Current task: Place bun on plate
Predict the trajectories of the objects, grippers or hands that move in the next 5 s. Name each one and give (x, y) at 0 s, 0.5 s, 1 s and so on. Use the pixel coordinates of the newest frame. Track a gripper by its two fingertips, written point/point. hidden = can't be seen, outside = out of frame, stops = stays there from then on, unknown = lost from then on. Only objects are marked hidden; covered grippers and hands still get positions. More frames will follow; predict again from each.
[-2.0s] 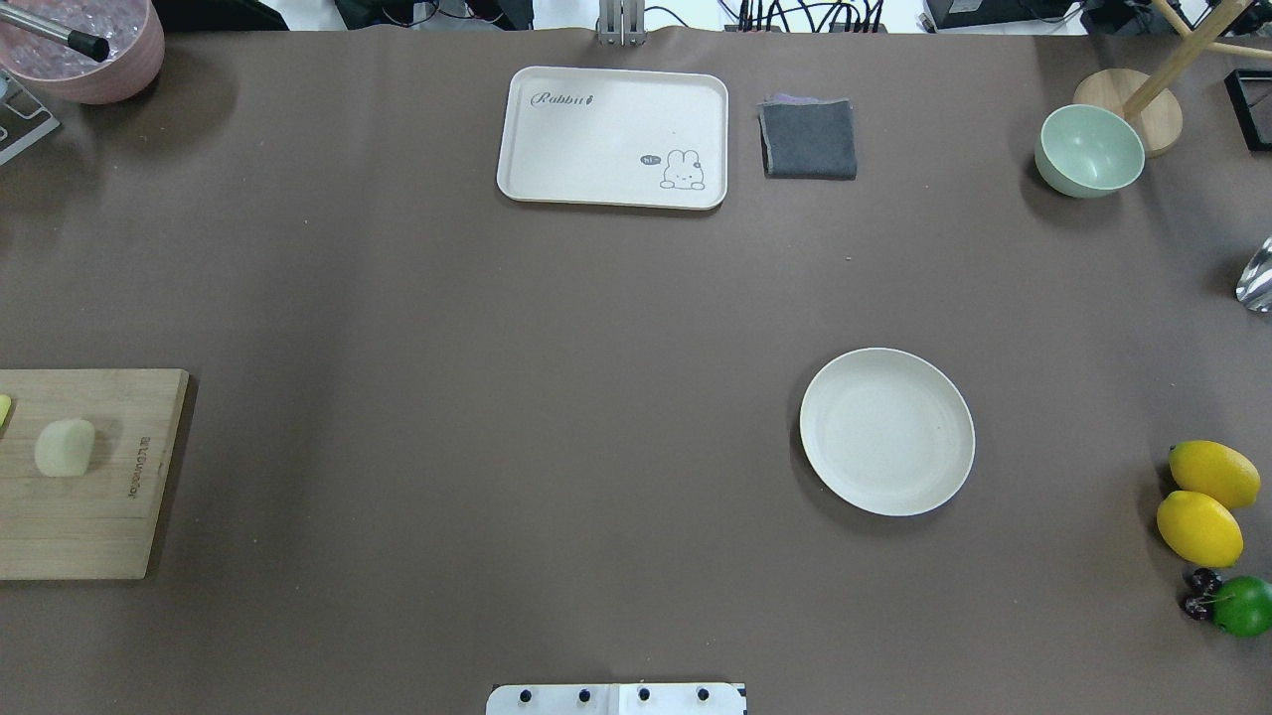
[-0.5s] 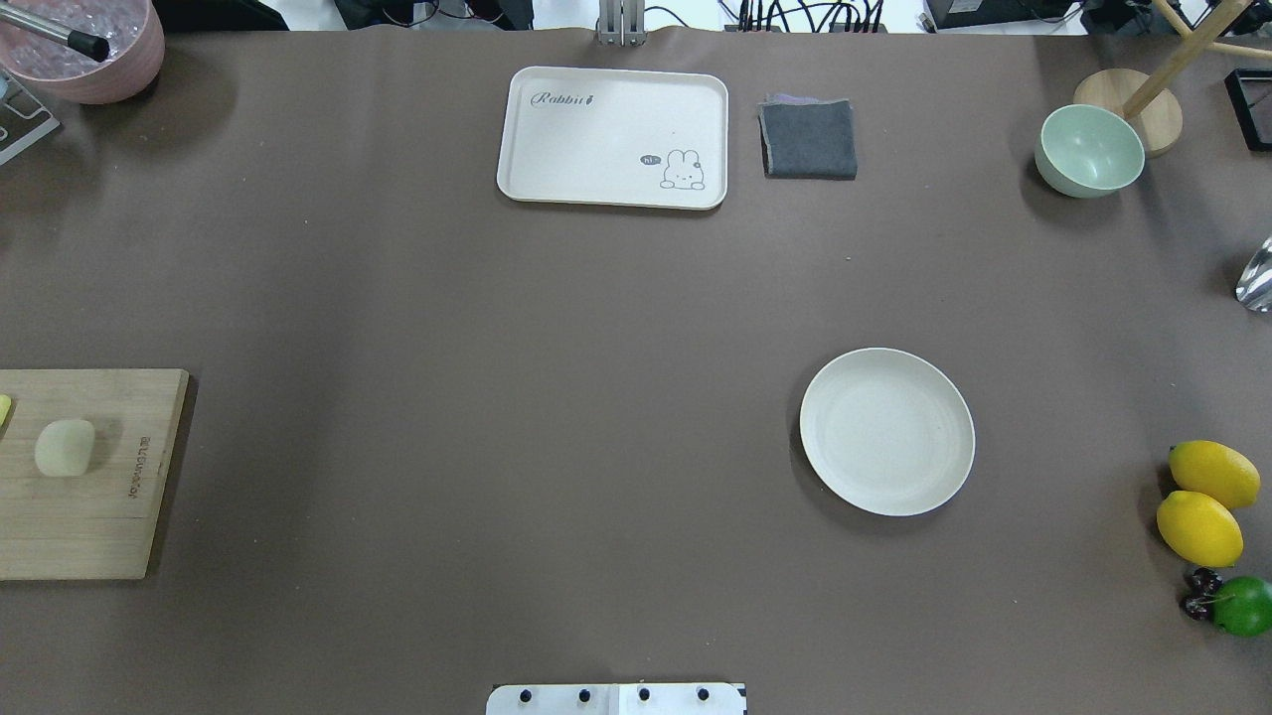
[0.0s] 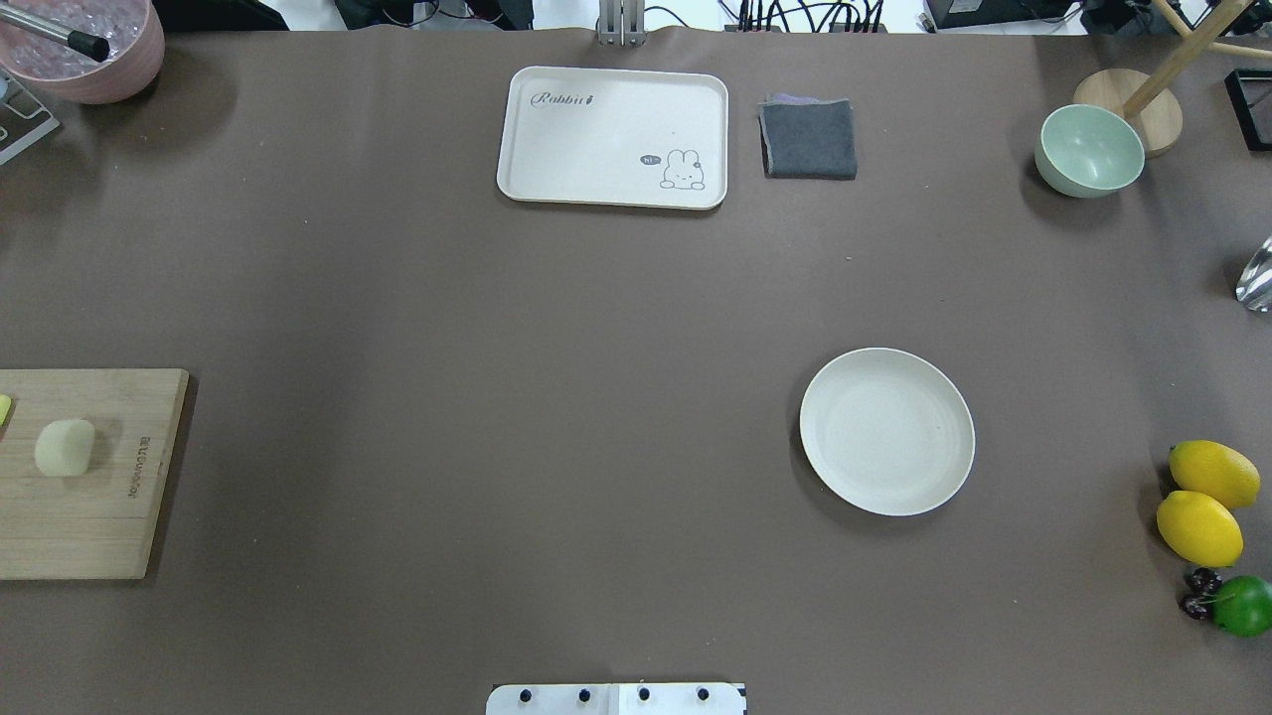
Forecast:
round white plate: (886, 431) (886, 431) (886, 431) (886, 431) (886, 431) (886, 431) (886, 431) (892, 433) (877, 438) (779, 398) (650, 393)
robot's left gripper: outside outside outside outside/(47, 359) (21, 365)/(82, 375) stops
robot's right gripper: outside outside outside (1197, 313)/outside (1101, 366)/(1177, 377) (1003, 387)/(1067, 398) (949, 421)/(1003, 426) (961, 438)/(979, 439) (956, 437)/(961, 438) (867, 408)/(870, 409) (725, 408)/(728, 409)

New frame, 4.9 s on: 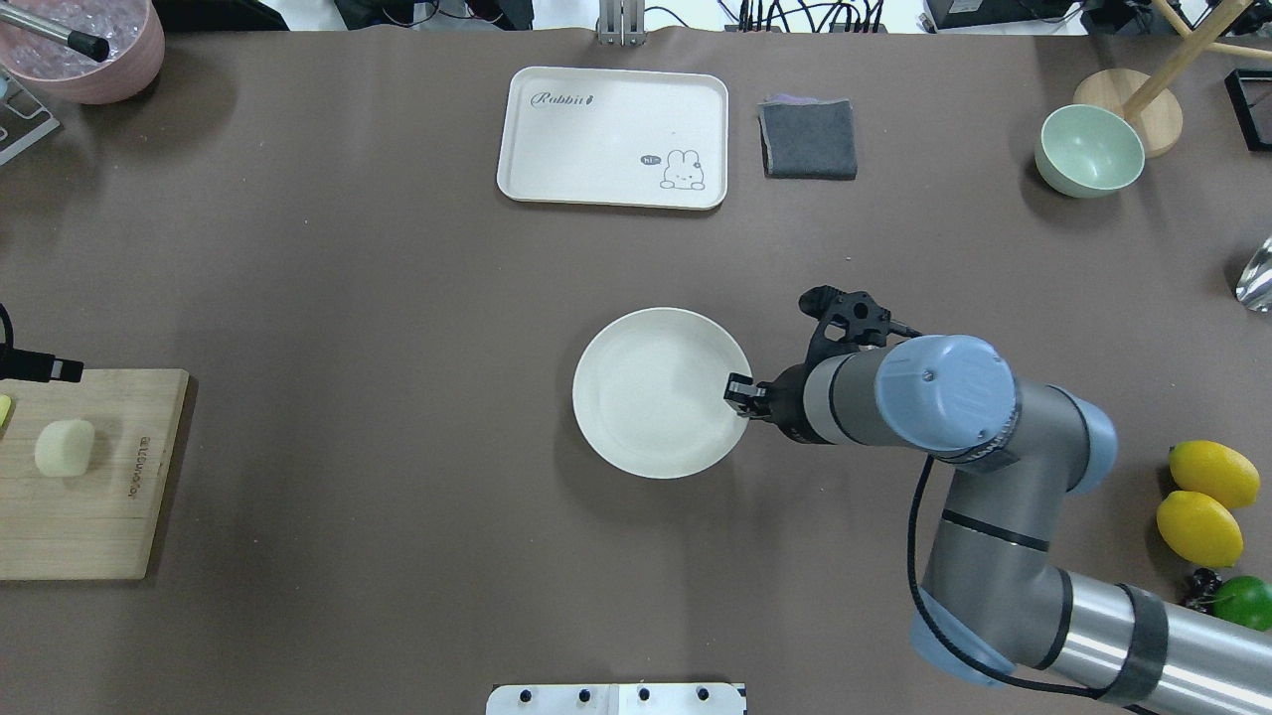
round white plate: (662, 393) (587, 391) stops
pale steamed bun: (64, 447) (64, 447) (64, 447) (64, 447) (64, 447) (64, 447) (65, 447) (82, 438) (160, 420) (314, 404) (467, 389)
robot's left gripper: (23, 357)/(81, 368) (29, 359)/(86, 370) (25, 364)/(82, 375) outside/(57, 395) (7, 415)/(73, 429) (32, 431)/(91, 446) (44, 435)/(97, 450) (75, 436)/(96, 442) (147, 399)/(166, 405) (287, 329)/(308, 333) (475, 362)/(499, 365)
robot's right gripper: (747, 406)/(750, 407) (660, 408)/(663, 410) (639, 403)/(674, 415) (658, 366)/(729, 390) (712, 339)/(786, 361) (725, 338)/(799, 359) (739, 335)/(814, 355) (798, 288)/(873, 309) (1001, 251)/(1081, 264) (1270, 296)/outside outside

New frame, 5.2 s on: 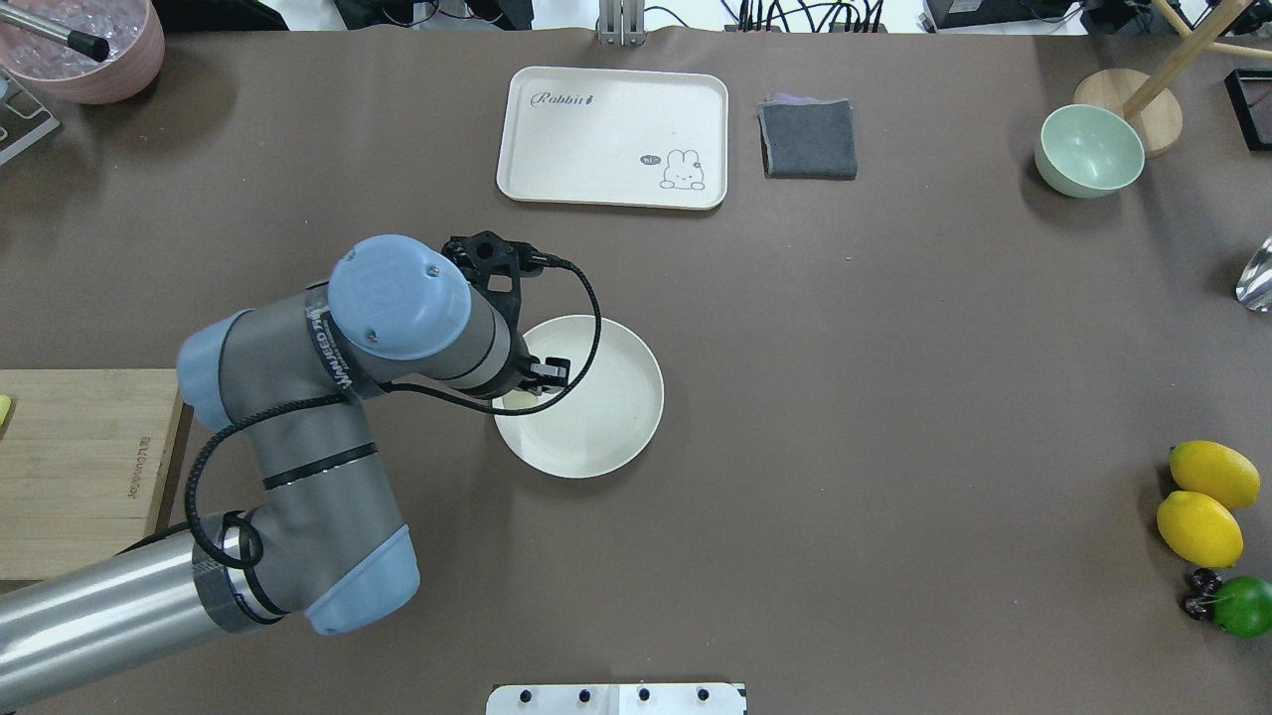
pale steamed bun: (527, 383) (576, 407) stops
robot's left gripper: (512, 383)/(538, 386) (560, 400)/(600, 404) (561, 389)/(618, 395) (499, 344)/(568, 349) (255, 200)/(338, 219) outside outside outside outside outside outside

